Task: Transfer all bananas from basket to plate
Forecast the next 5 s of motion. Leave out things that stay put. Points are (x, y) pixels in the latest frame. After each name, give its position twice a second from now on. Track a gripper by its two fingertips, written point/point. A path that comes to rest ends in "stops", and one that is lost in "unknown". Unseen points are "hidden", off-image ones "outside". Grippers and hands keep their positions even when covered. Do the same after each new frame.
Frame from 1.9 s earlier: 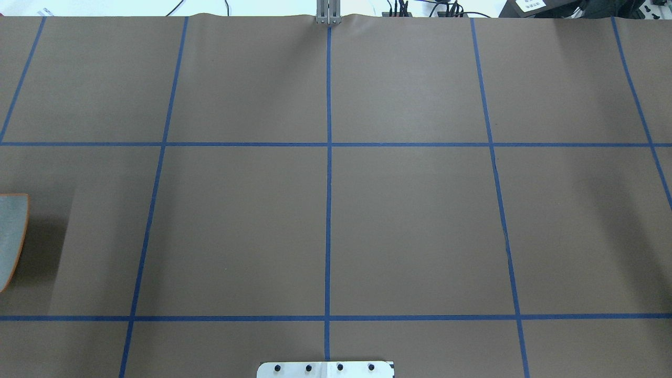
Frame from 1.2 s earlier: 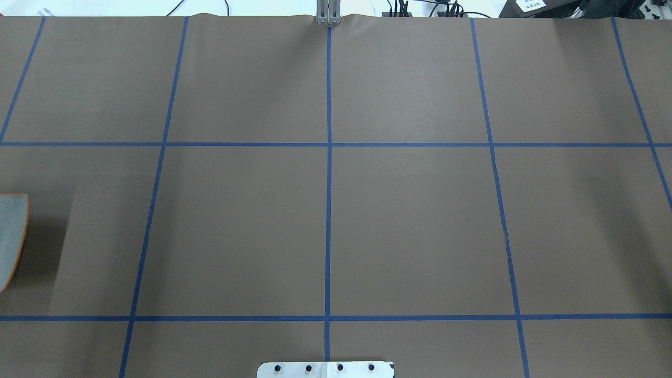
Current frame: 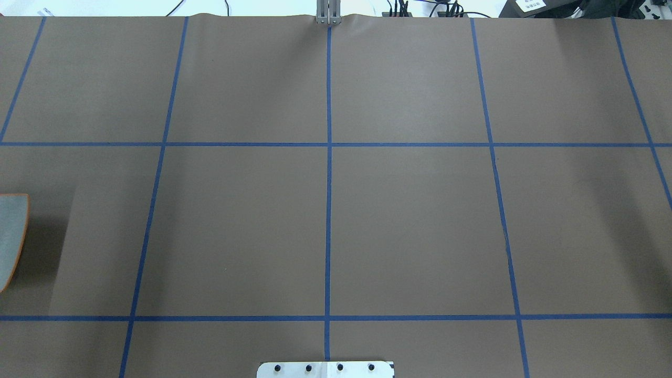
bright yellow banana: hidden hidden hidden hidden hidden hidden hidden hidden (557, 105) (436, 114) (338, 139)
robot's left gripper: outside outside outside outside outside outside outside outside outside outside (17, 86)/(46, 96)
robot's right gripper: outside outside outside outside outside outside outside (670, 91)/outside (545, 84)/(560, 84) (433, 88)/(448, 93) (339, 107)/(355, 116)

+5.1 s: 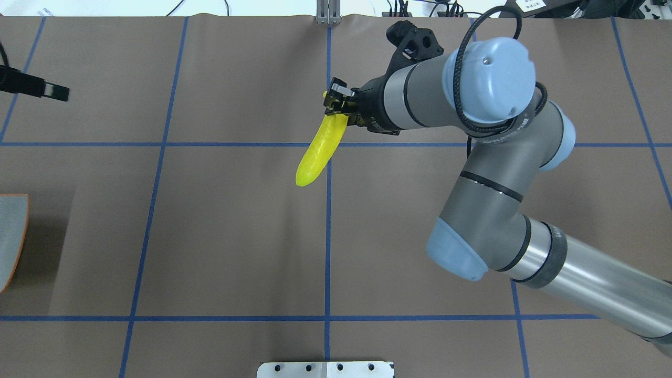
bright yellow banana: (322, 143) (266, 165) (248, 167) (242, 165) (242, 165) (241, 165) (191, 178) (145, 189) hidden hidden (3, 235)
robot's left gripper: (41, 89)/(68, 96) (166, 114)/(192, 118) (206, 150)/(229, 158) (223, 176)/(243, 189) (237, 186)/(246, 193) (235, 188)/(244, 194) (189, 201)/(198, 205) (93, 225)/(102, 230) outside outside outside
robot's right gripper: (327, 111)/(344, 120) (269, 135)/(287, 143) (250, 135)/(269, 144) (245, 133)/(265, 142) (244, 132)/(264, 141) (237, 112)/(279, 131) (306, 94)/(351, 112) (407, 105)/(446, 111) (480, 109)/(518, 108) (570, 115)/(606, 105) (650, 133)/outside

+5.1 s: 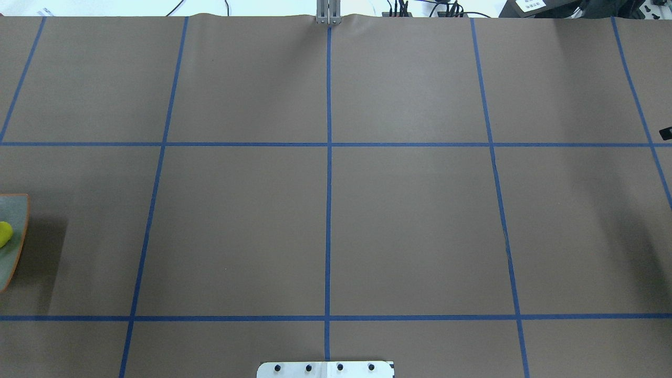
robot's right gripper: (659, 136)/outside outside outside outside outside outside outside outside outside outside outside

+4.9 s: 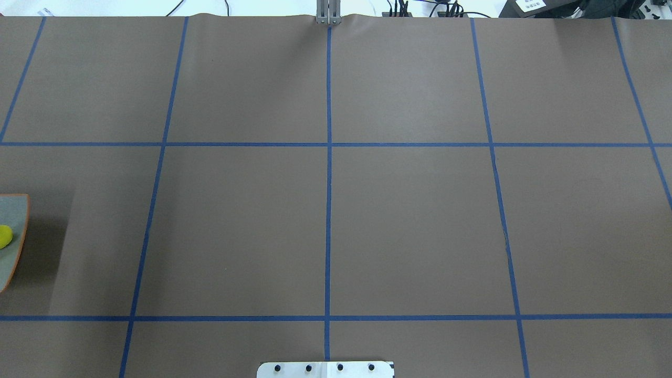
golden yellow banana: hidden hidden hidden hidden (622, 24) (517, 49) (414, 66) (349, 93) (307, 115) (289, 126) (280, 135)
robot's left gripper: outside outside outside outside (18, 120)/(42, 131) (86, 109)/(113, 102) (129, 78)/(155, 45) (185, 83)/(210, 36) (210, 98)/(237, 51) (226, 111)/(254, 65) (247, 134)/(274, 94)
robot's right gripper: outside outside outside outside (648, 63)/(664, 57) (516, 79)/(530, 70) (412, 103)/(428, 93) (351, 128)/(370, 117) (316, 152)/(334, 138) (303, 161)/(320, 145) (296, 169)/(313, 152)

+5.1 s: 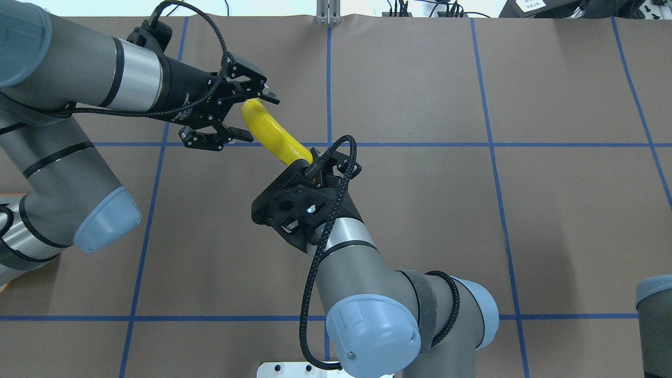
golden yellow banana: (278, 136) (278, 145) (266, 153) (222, 184) (131, 218) (41, 236) (4, 272) hidden hidden hidden hidden
robot's left gripper: (249, 136)/(276, 97) (267, 140)/(280, 122) (257, 144)/(270, 127) (208, 167)/(221, 153) (126, 201)/(141, 193) (43, 222)/(57, 220) outside outside outside outside outside
robot's right gripper: (295, 169)/(312, 153) (294, 171)/(311, 155) (280, 178)/(321, 141) (309, 148)/(352, 114) (373, 111)/(414, 83) (430, 77)/(469, 55) (466, 58)/(504, 40) (486, 53)/(523, 35) stops

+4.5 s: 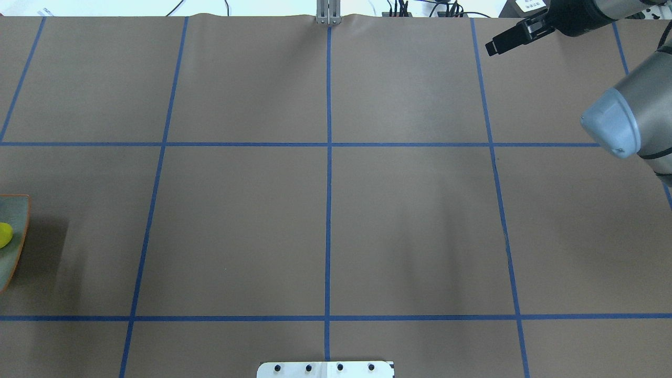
golden yellow banana: hidden hidden hidden hidden hidden hidden hidden hidden (3, 206) (4, 220) (4, 220)
robot's right gripper: (486, 52)/(523, 34) (486, 52)/(523, 34) (486, 52)/(523, 35) (485, 53)/(522, 35) (485, 52)/(521, 34) (484, 52)/(521, 34) (484, 53)/(520, 35) (484, 53)/(520, 36) (483, 54)/(520, 36) (491, 49)/(528, 32) (571, 40)/(612, 27)

